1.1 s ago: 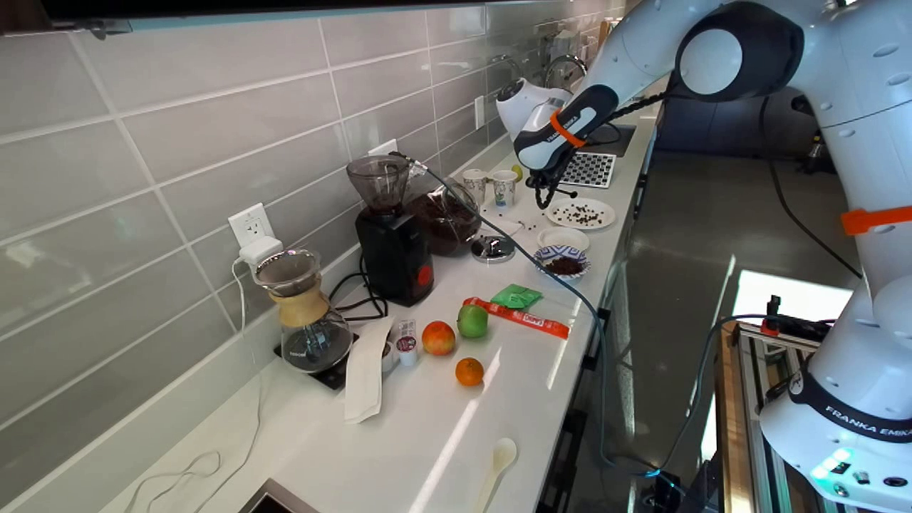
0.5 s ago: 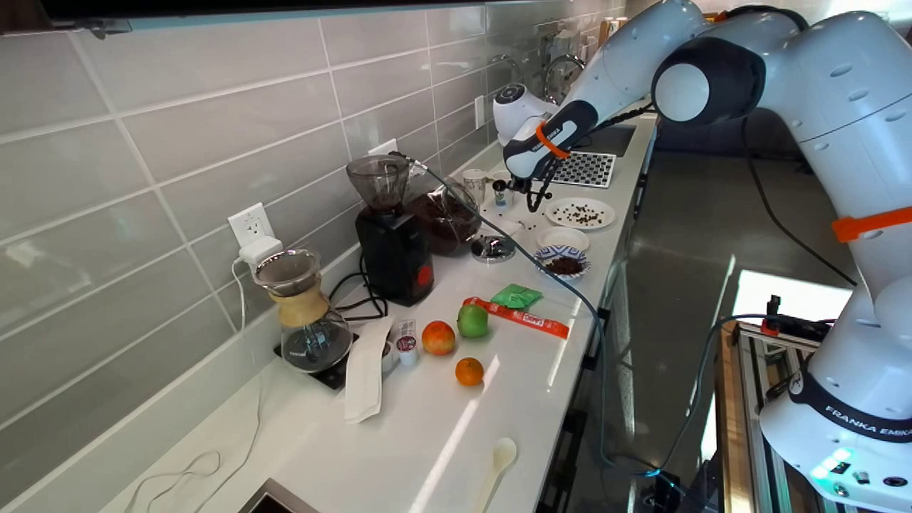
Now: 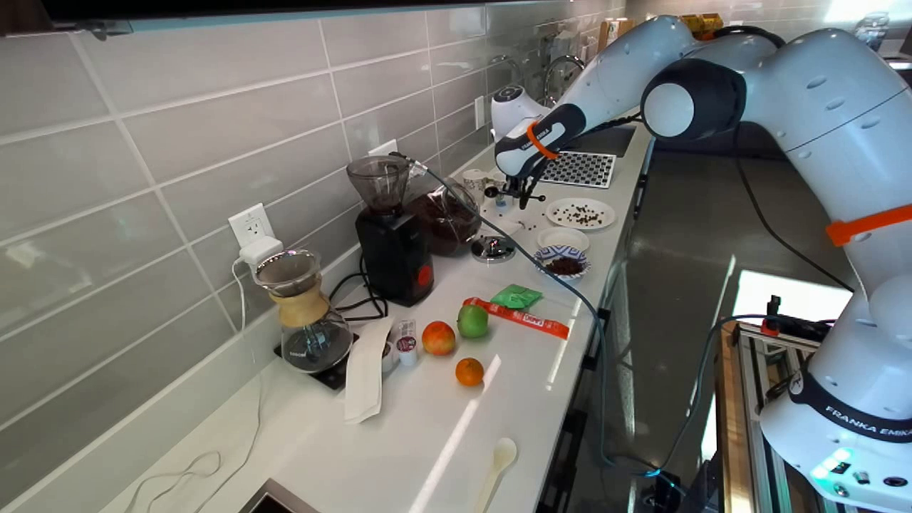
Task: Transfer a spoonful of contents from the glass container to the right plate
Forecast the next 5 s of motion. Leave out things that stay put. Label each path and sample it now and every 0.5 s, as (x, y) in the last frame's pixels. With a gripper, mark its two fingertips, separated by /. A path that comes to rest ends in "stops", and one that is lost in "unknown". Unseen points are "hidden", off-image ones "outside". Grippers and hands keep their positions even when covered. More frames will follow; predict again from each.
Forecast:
black measuring spoon: (512, 194) (508, 204) (502, 211) (500, 212) (497, 215) (496, 217) stops
gripper: (518, 194)/(517, 196) (513, 204)/(513, 206) (506, 211)/(505, 212) (505, 213)/(505, 214) (503, 216)/(502, 218) (501, 216)/(500, 218) (499, 221)/(498, 222) (502, 212)/(495, 220) (520, 203)/(507, 216) (539, 189)/(525, 206) (546, 180)/(533, 198)

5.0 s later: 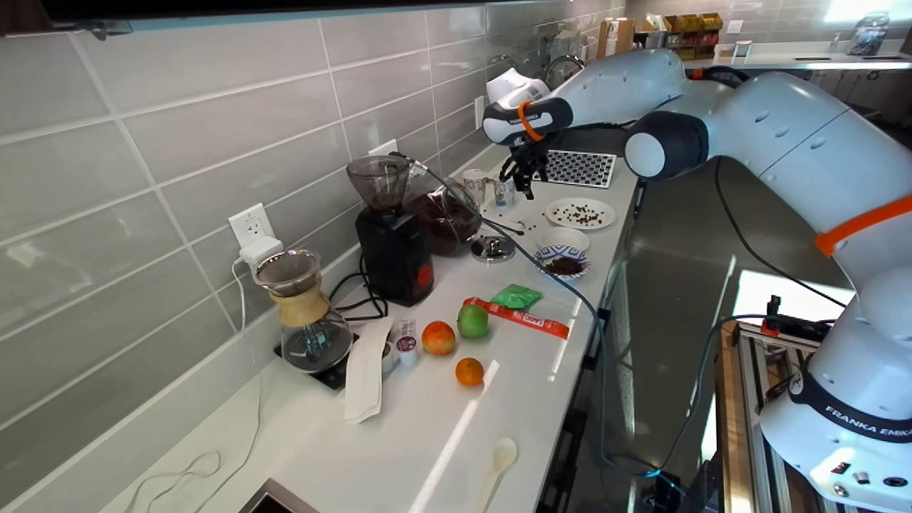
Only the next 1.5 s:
gripper: (546, 180)/(533, 198) (545, 186)/(537, 203) (545, 198)/(542, 215) (546, 192)/(541, 210)

